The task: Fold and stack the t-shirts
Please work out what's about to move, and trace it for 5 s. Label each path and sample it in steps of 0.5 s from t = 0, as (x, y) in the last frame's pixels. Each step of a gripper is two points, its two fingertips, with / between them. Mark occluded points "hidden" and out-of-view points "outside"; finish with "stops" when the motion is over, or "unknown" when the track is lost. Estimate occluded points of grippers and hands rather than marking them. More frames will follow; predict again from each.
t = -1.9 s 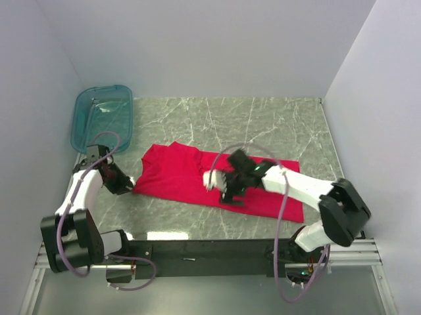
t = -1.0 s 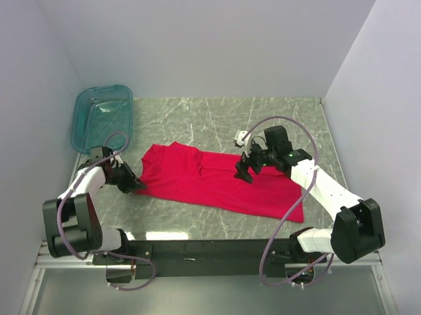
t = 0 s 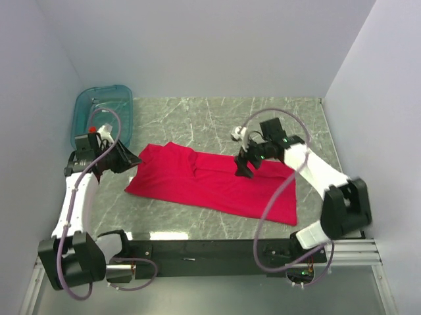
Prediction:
red t-shirt: (217, 182) (221, 176) (225, 170) (228, 165) (228, 167) (229, 166) (232, 162) (231, 160) (229, 160) (222, 172) (207, 188)
robot's left gripper: (139, 162)/(142, 160) (146, 167)/(146, 167) (146, 169)/(146, 169) (155, 166)/(155, 166) (188, 143)/(188, 143) (187, 140)/(187, 140) (194, 128)/(194, 128) (176, 111)/(180, 109) (126, 149)/(137, 141) (140, 179)/(148, 170) (142, 179)/(148, 171)
robot's right gripper: (235, 174)/(241, 158) (218, 163)/(218, 162) (221, 156)/(221, 156) (241, 140)/(241, 140) (263, 143)/(268, 142) (260, 136)/(266, 133) (255, 149)/(261, 144) (224, 190)/(228, 173) (224, 182)/(227, 176) (202, 191)/(202, 191) (195, 170)/(204, 158)

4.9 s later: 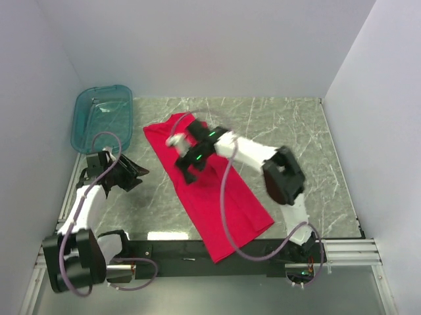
red t-shirt: (207, 188) (207, 188) (209, 187) (217, 184) (230, 176) (232, 175) (230, 174) (228, 170) stops
robot's left gripper: (141, 180)/(148, 171) (142, 172)/(148, 165) (143, 172)/(149, 165) (145, 175)/(151, 168) (170, 160)/(177, 154) (196, 142)/(202, 138) (196, 133)/(196, 133) (175, 128)/(184, 125) (135, 145)/(150, 140) (140, 156)/(154, 152) (141, 157)/(155, 153)
robot's right gripper: (187, 183)/(194, 169) (211, 147)/(224, 146) (205, 147)/(211, 148) (214, 148)/(214, 148) (247, 139)/(255, 143) (260, 153)/(272, 150) (259, 155)/(271, 151) (258, 134)/(274, 130) (241, 123)/(251, 130) (241, 122)/(246, 128) (246, 123)/(246, 123)

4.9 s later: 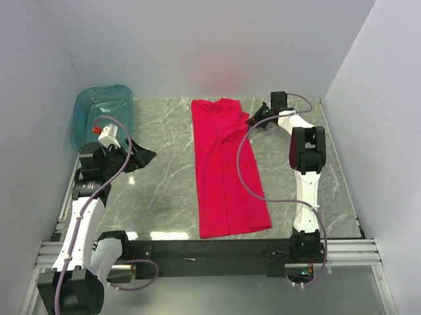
robot's right gripper: (246, 123)/(246, 123) (236, 121)/(236, 121) (221, 117)/(221, 117) (208, 132)/(216, 125) (234, 138)/(239, 130) (231, 138)/(233, 129) (230, 131)/(230, 131) (234, 148)/(235, 145) (228, 130)/(229, 129) (223, 135)/(223, 135) (222, 136)/(224, 133)

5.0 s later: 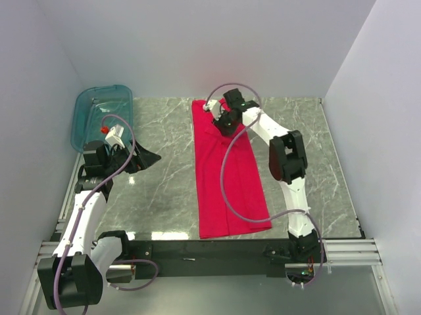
red t-shirt: (228, 170) (228, 170) (228, 170) (228, 170) (228, 170) (228, 170) (228, 170) (227, 168) (225, 156) (224, 145) (224, 142)
robot's left gripper: (148, 160)/(160, 156) (177, 183)/(188, 182) (191, 243)/(204, 245) (199, 239)/(212, 237) (202, 236)/(210, 232) (206, 235)/(206, 235) (207, 235)/(207, 235) (207, 228)/(207, 227) (208, 179)/(208, 179) (202, 152)/(202, 151) (202, 146)/(202, 146)
robot's right gripper: (223, 135)/(225, 132) (255, 188)/(255, 176) (264, 228)/(258, 215) (264, 229)/(258, 216) (264, 229)/(259, 216) (268, 229)/(263, 219) (263, 232)/(259, 226) (258, 223)/(258, 223) (250, 171)/(250, 171) (243, 144)/(243, 144) (244, 141)/(244, 141)

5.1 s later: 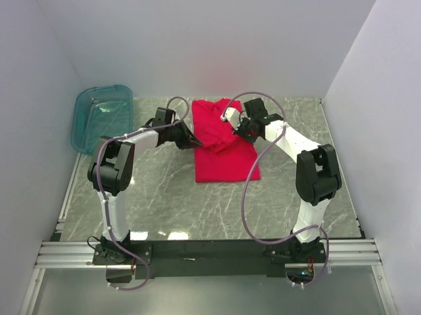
red t-shirt: (224, 142) (223, 140) (223, 140) (223, 140) (223, 140) (223, 140) (223, 140) (226, 154) (223, 164) (220, 160) (219, 155)
robot's left gripper: (202, 145)/(202, 145) (200, 141)/(201, 141) (198, 138)/(202, 133) (184, 130)/(191, 125) (188, 191)/(198, 185) (194, 180)/(202, 173) (198, 176)/(199, 175) (199, 190)/(199, 190) (201, 214)/(201, 214) (192, 147)/(192, 147) (190, 139)/(190, 139)
robot's right gripper: (245, 139)/(245, 139) (246, 137)/(246, 137) (245, 132)/(249, 128) (252, 150)/(256, 139) (251, 180)/(251, 167) (251, 175)/(251, 162) (252, 176)/(251, 165) (254, 184)/(254, 184) (263, 208)/(263, 208) (240, 139)/(240, 139) (239, 132)/(239, 132)

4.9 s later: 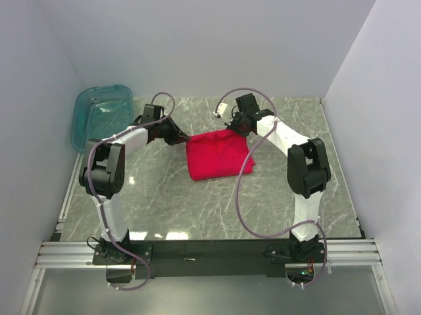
red t-shirt: (219, 155) (220, 154) (220, 155) (220, 155) (220, 155) (219, 155) (218, 155) (240, 153) (283, 147) (305, 142) (304, 142)
robot's left gripper: (190, 139)/(190, 139) (187, 137)/(191, 132) (180, 124)/(184, 120) (209, 146)/(209, 146) (201, 139)/(201, 139) (166, 106)/(179, 103) (146, 150)/(161, 148) (144, 164)/(157, 161) (148, 169)/(160, 166) (148, 169)/(163, 165) (131, 161)/(151, 153)
robot's right gripper: (238, 132)/(238, 132) (239, 133)/(243, 125) (235, 142)/(236, 141) (221, 168)/(221, 168) (231, 170)/(232, 170) (246, 149)/(261, 147) (235, 160)/(248, 160) (254, 161)/(254, 161) (314, 146)/(325, 147) (311, 149)/(332, 143) (320, 146)/(346, 153)

